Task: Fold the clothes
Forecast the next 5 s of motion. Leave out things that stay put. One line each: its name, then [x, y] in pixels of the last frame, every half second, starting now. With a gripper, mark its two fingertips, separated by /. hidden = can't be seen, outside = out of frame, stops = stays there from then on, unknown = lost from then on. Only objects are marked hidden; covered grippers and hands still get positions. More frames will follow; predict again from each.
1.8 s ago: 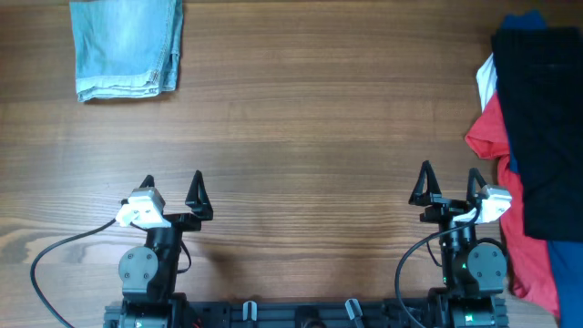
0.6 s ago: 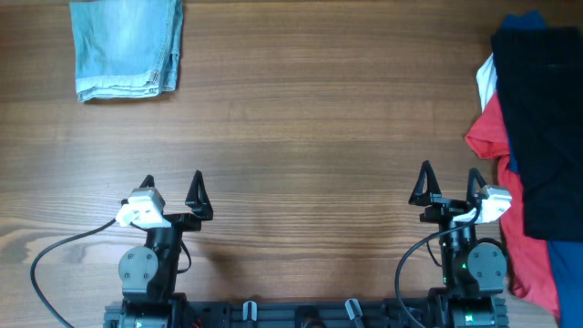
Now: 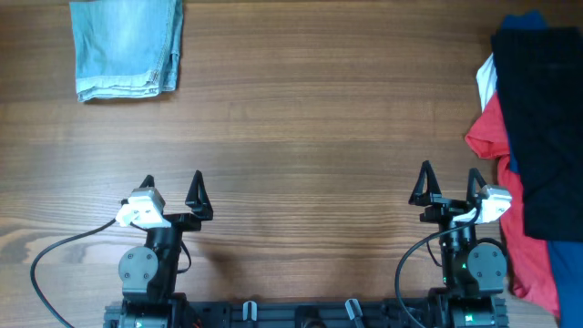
black shorts: [548, 132] [548, 132] [548, 132] [548, 132] [548, 132] [548, 132] [548, 132] [548, 132] [548, 132] [548, 132] [509, 128]
robot's right gripper: [427, 164]/[470, 169] [425, 163]/[449, 172] [432, 150]/[460, 143] [497, 21]/[543, 46] [492, 49]/[538, 52] [484, 50]/[527, 47] [484, 48]/[523, 44] [496, 52]/[520, 48] [495, 50]/[517, 49] [509, 46]/[509, 46] [505, 14]/[505, 14]

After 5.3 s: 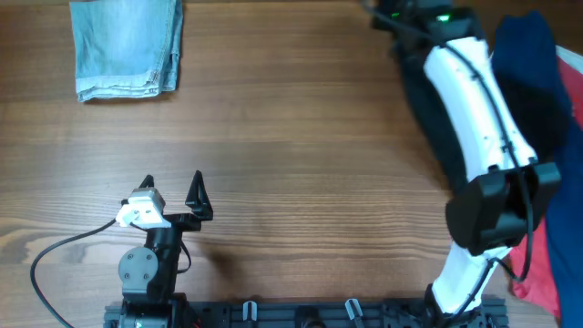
black shorts: [485, 126] [314, 138] [288, 154] stops
robot's right gripper: [388, 3]/[388, 4] [194, 113]/[195, 113] [290, 80]/[333, 83] [349, 140]/[368, 145] [352, 144]/[368, 151] [371, 150]/[371, 151] [372, 133]/[381, 138] [361, 143]/[372, 148] [365, 145]/[365, 145] [376, 143]/[376, 143] [363, 145]/[372, 149]

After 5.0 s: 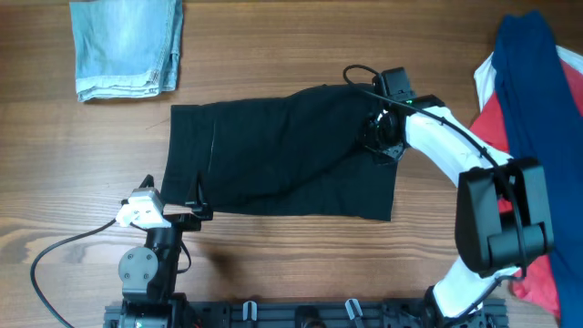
robot's right gripper: [363, 145]/[372, 149] [366, 151]/[366, 151] [370, 135]/[381, 141] [376, 133]/[387, 139] [374, 139]/[374, 139] [374, 136]/[374, 136] [310, 163]/[343, 171] [283, 192]/[314, 171] [274, 185]/[300, 167] [267, 199]/[288, 180] [276, 186]/[286, 176]

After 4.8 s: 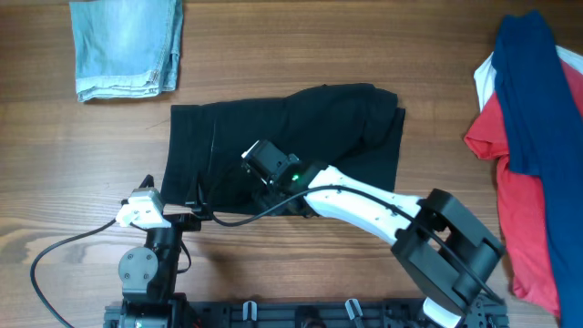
robot's right gripper: [264, 198]/[286, 174] [288, 173]/[288, 173] [278, 155]/[297, 143] [343, 133]/[370, 141] [329, 148]/[352, 159] [336, 138]/[360, 147] [364, 122]/[364, 122] [367, 144]/[399, 157] [365, 159]/[391, 170] [382, 141]/[383, 141] [380, 127]/[396, 134]

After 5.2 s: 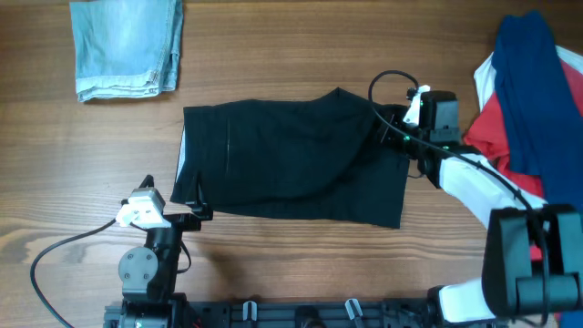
black shorts: [297, 159] [297, 159] [328, 174] [328, 174] [328, 174] [328, 174] [328, 174] [328, 174] [334, 183] stops
robot's left gripper: [146, 175]/[193, 171] [146, 175]/[193, 171] [146, 175]/[193, 171] [146, 175]/[193, 171] [146, 175]/[193, 171] [146, 175]/[193, 171] [146, 175]/[193, 171] [146, 175]/[193, 171] [146, 175]/[193, 171] [146, 175]/[193, 171] [176, 162]/[222, 180]
robot's right gripper: [373, 121]/[388, 128] [372, 123]/[372, 123] [413, 179]/[425, 186] [404, 201]/[443, 222] [392, 193]/[420, 218] [408, 210]/[408, 210] [420, 194]/[439, 212] [409, 197]/[418, 205] [430, 223]/[430, 223] [409, 201]/[444, 232] [400, 181]/[437, 204]

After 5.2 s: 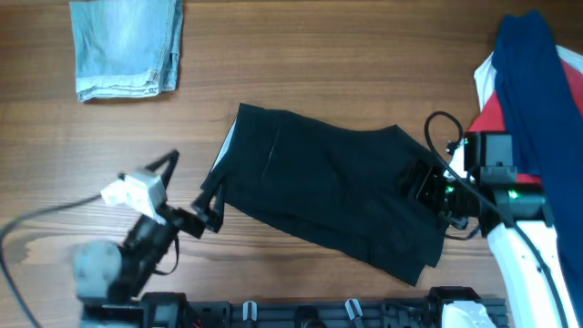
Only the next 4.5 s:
black shorts: [335, 189] [335, 189] [328, 187] [298, 179] [291, 179] [283, 179] [278, 179] [277, 179] [287, 172] [293, 168]
robot's left gripper: [173, 148]/[222, 167] [244, 147]/[272, 148] [247, 171]/[247, 171] [188, 157]/[188, 157] [161, 170]/[161, 169] [172, 182]/[172, 182] [184, 173]/[185, 172] [198, 180]/[198, 180] [194, 189]/[194, 189] [239, 186]/[239, 186]
robot's right gripper: [395, 181]/[433, 204] [388, 178]/[424, 200] [390, 175]/[415, 190] [388, 172]/[410, 186] [331, 175]/[342, 181] [387, 128]/[388, 129] [350, 158]/[352, 158] [344, 217]/[344, 217] [388, 171]/[390, 173] [422, 114]/[422, 114]

